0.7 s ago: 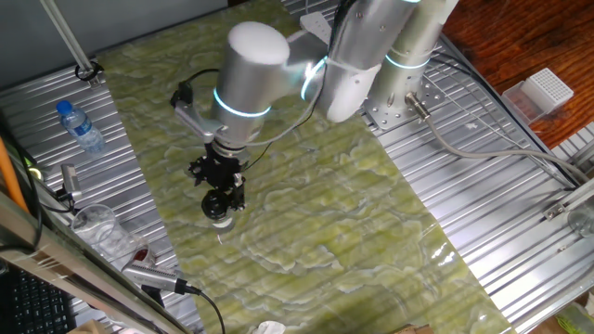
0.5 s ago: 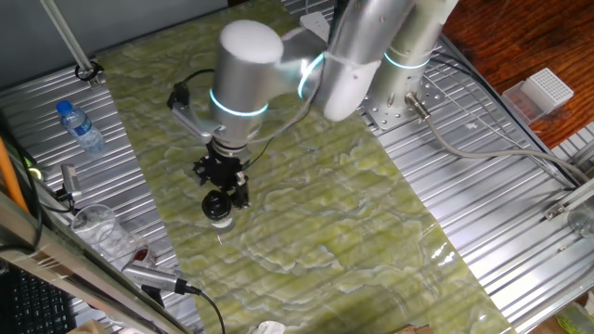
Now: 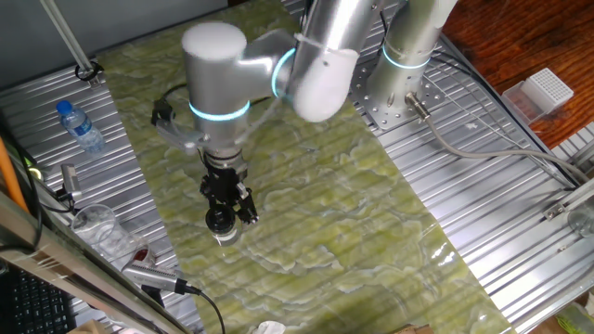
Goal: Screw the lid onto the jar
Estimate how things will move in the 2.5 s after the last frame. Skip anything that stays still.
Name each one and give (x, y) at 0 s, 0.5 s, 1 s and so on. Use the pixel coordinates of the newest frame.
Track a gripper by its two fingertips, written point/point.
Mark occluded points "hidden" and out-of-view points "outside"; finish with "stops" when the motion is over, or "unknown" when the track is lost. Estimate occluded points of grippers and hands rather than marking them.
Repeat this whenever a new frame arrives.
gripper: (245, 225)/(213, 204) (242, 220)/(211, 196) (242, 220)/(211, 196) (242, 219)/(211, 196) (244, 216)/(213, 192) (246, 213)/(218, 191)

